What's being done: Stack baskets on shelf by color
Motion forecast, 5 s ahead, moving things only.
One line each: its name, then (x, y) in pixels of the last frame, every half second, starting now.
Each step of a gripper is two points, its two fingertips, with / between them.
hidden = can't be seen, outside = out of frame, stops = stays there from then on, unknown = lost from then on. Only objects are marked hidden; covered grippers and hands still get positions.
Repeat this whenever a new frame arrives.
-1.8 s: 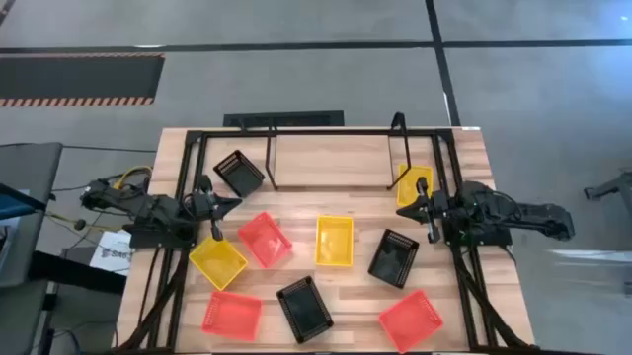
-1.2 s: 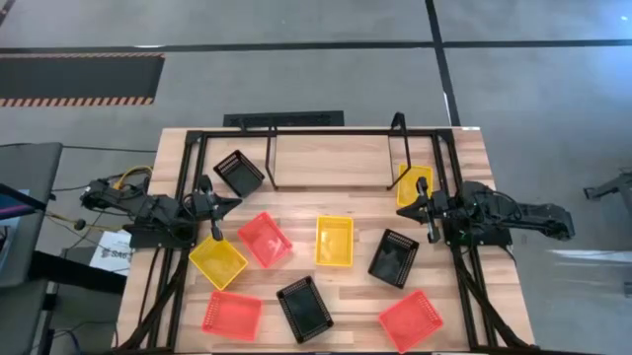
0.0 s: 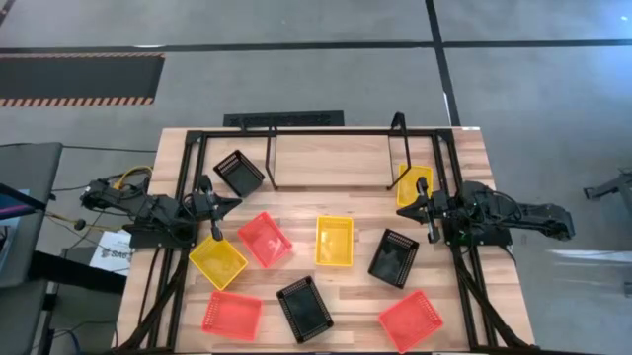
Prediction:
robot's left gripper: (243, 202)/(243, 202) (243, 202)/(243, 202) (244, 203)/(244, 203) (237, 185)/(237, 185) (233, 180)/(233, 180) (206, 147)/(209, 155) (191, 138)/(199, 143) (196, 151)/(208, 158) (223, 150)/(233, 158) (221, 157)/(230, 163) (226, 163)/(234, 170)
robot's right gripper: (397, 214)/(396, 211) (397, 214)/(396, 211) (397, 214)/(396, 211) (406, 193)/(406, 191) (442, 169)/(441, 167) (443, 143)/(441, 134) (418, 133)/(413, 114) (406, 149)/(398, 127) (417, 165)/(406, 141) (418, 171)/(407, 148) (416, 172)/(405, 150)

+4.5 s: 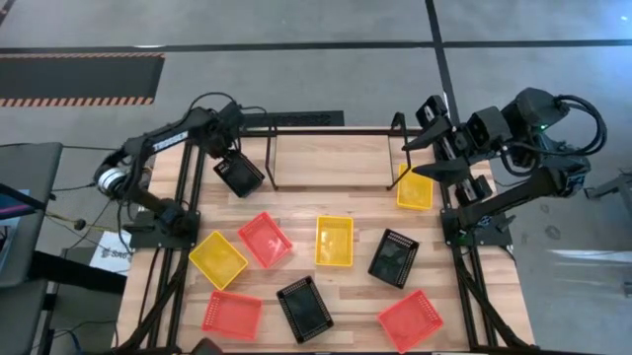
black plastic basket: (238, 174) (238, 173) (239, 171) (239, 171) (239, 171) (239, 171) (240, 172) (241, 172) (222, 114) (247, 123) (287, 146)
robot's left gripper: (221, 157)/(230, 163) (226, 163)/(234, 170) (224, 162)/(232, 169) (220, 156)/(230, 163) (219, 159)/(228, 165) (222, 158)/(232, 163) (222, 166)/(229, 170) (222, 164)/(222, 164) (200, 107)/(200, 107) (229, 105)/(229, 105) (287, 124)/(287, 124)
robot's right gripper: (418, 171)/(407, 148) (416, 172)/(405, 150) (415, 174)/(404, 152) (415, 173)/(404, 152) (415, 173)/(404, 153) (415, 173)/(404, 153) (415, 173)/(404, 153) (414, 172)/(405, 153) (395, 138)/(395, 137) (394, 117)/(394, 117) (408, 128)/(409, 128)

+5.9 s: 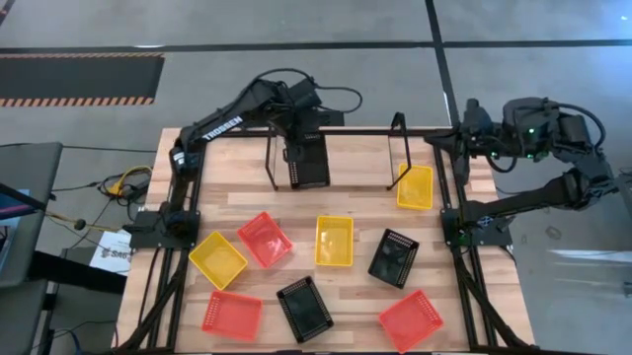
robot's left gripper: (301, 139)/(301, 139) (303, 149)/(303, 149) (297, 137)/(297, 137) (297, 136)/(297, 136) (294, 145)/(294, 145) (294, 141)/(294, 141) (295, 133)/(296, 141) (297, 126)/(301, 135) (278, 126)/(283, 137) (272, 145)/(278, 158) (273, 152)/(278, 166)
robot's right gripper: (422, 140)/(422, 140) (424, 143)/(424, 143) (425, 146)/(425, 146) (425, 147)/(425, 147) (425, 147)/(425, 147) (424, 147)/(424, 146) (424, 147)/(424, 146) (424, 146)/(424, 146) (424, 146)/(424, 146) (419, 158)/(420, 156) (396, 202)/(396, 199)

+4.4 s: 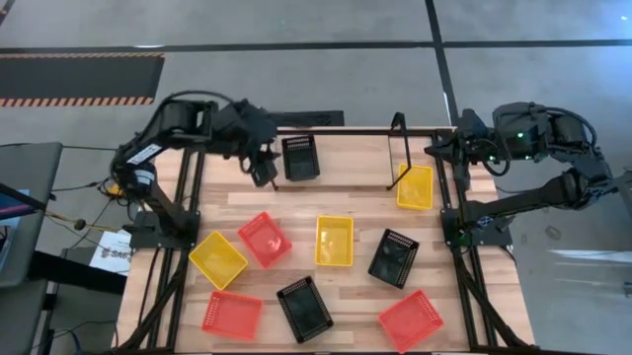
yellow plastic basket: (334, 241) (334, 241) (334, 241) (334, 241) (334, 241) (334, 241) (334, 241) (334, 241) (334, 241) (335, 233) (337, 219)
robot's left gripper: (273, 142)/(278, 155) (273, 152)/(278, 166) stops
robot's right gripper: (421, 153)/(422, 152) (402, 194)/(402, 191) (364, 213)/(365, 210) (341, 225)/(343, 217) (337, 229)/(338, 215) (328, 224)/(330, 211) (324, 220)/(325, 207) (332, 229)/(334, 216) (331, 224)/(332, 216) (332, 221)/(332, 220) (334, 212)/(334, 212)

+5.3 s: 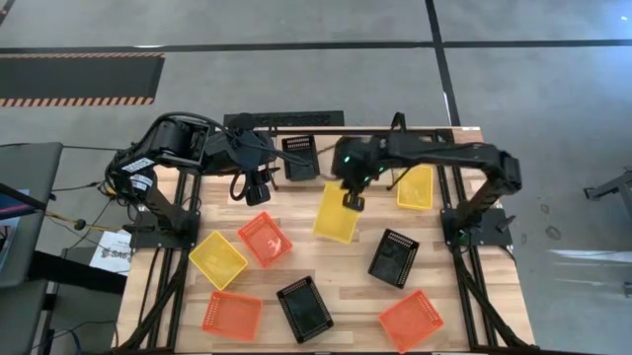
yellow plastic basket: (338, 211) (353, 161) (352, 154) (361, 166) (365, 164) (369, 162) (373, 160) stops
robot's left gripper: (274, 153)/(278, 168) (275, 157)/(278, 171) (275, 157)/(278, 171) (275, 157)/(278, 171) (275, 157)/(278, 171) (274, 155)/(278, 170) (274, 155)/(278, 169) (274, 155)/(278, 169) (274, 155)/(278, 169) (267, 157)/(272, 169) (231, 186)/(240, 193)
robot's right gripper: (341, 187)/(341, 187) (355, 136)/(355, 136) (353, 132)/(353, 132) (360, 149)/(360, 149) (371, 139)/(371, 139) (368, 141)/(368, 141) (369, 145)/(369, 145) (366, 142)/(366, 139) (361, 136)/(361, 132) (376, 124)/(376, 118) (402, 127)/(403, 120)

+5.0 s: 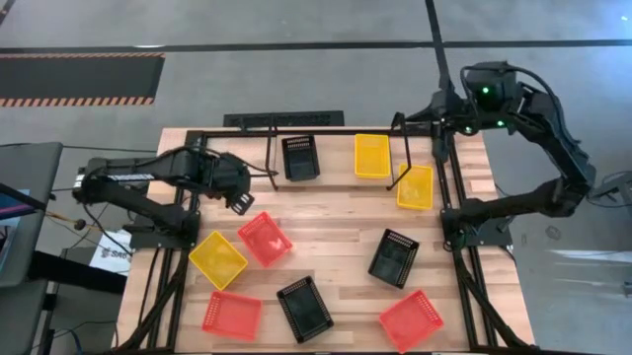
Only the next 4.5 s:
red plastic basket: (265, 240) (265, 240) (265, 240) (265, 240) (276, 236) (278, 196) (278, 189) (279, 190) (287, 192) (300, 192)
robot's left gripper: (231, 186)/(240, 193) (234, 212)/(242, 219) (242, 216)/(249, 223) (247, 223)/(254, 230) (256, 227)/(256, 227) (256, 184)/(256, 184) (258, 181)/(258, 181) (258, 181)/(258, 181) (270, 180)/(270, 180) (279, 186)/(279, 186)
robot's right gripper: (402, 127)/(403, 120) (384, 136)/(384, 129) (367, 142)/(367, 135) (368, 142)/(368, 135) (368, 142)/(368, 135) (366, 150)/(366, 145) (320, 174)/(321, 168) (298, 186)/(300, 171) (297, 193)/(300, 176) (304, 182)/(306, 176)

